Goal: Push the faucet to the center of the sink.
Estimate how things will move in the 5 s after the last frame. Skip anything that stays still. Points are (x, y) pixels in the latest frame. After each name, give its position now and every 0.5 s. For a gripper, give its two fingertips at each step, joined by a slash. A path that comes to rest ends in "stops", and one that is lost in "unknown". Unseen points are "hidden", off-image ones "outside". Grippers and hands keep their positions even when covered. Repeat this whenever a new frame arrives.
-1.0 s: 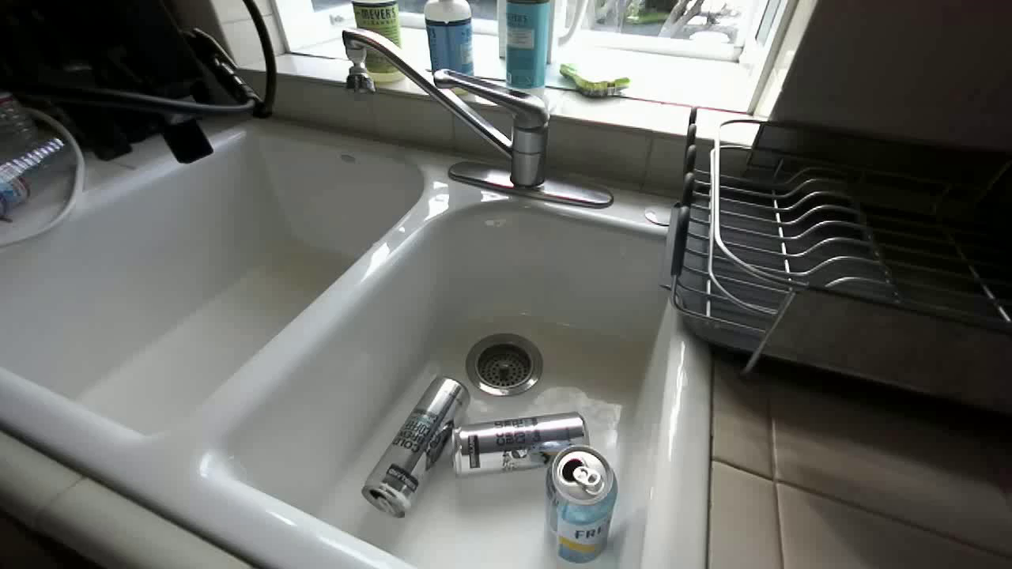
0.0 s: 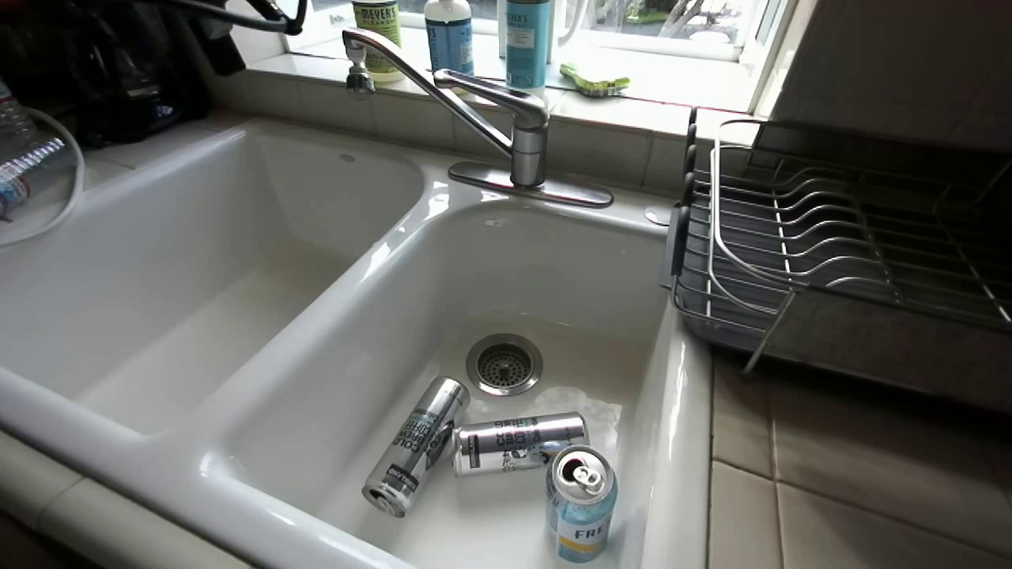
black robot gripper: (228, 70)/(155, 66) outside outside outside (352, 16)/(333, 4) (368, 29)/(354, 13) (366, 40)/(355, 24) (362, 48)/(354, 32) (358, 50)/(350, 35) (362, 52)/(348, 38) (364, 60)/(343, 44)

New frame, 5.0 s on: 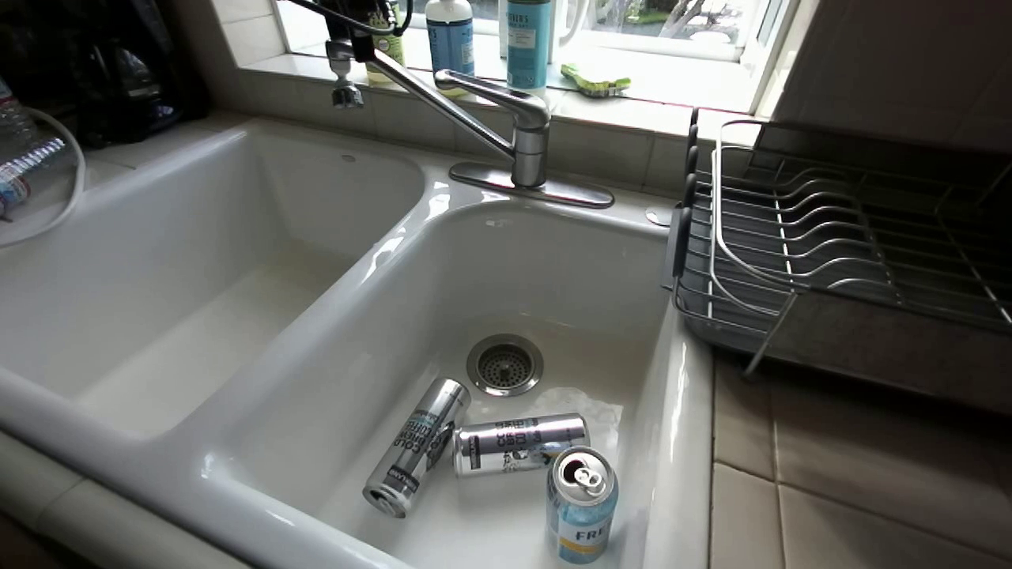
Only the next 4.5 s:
chrome faucet spout: (421, 93) (416, 99) (415, 102) (414, 104) (415, 109) (420, 116) (429, 123) (437, 129) stops
black robot gripper: (364, 60)/(343, 44) (399, 78)/(370, 62) (400, 88)/(366, 71) (399, 97)/(361, 79) (400, 109)/(360, 89) (408, 120)/(368, 100) (420, 130)/(378, 109) (429, 137)/(386, 114) (418, 130)/(367, 111) (379, 87)/(325, 77)

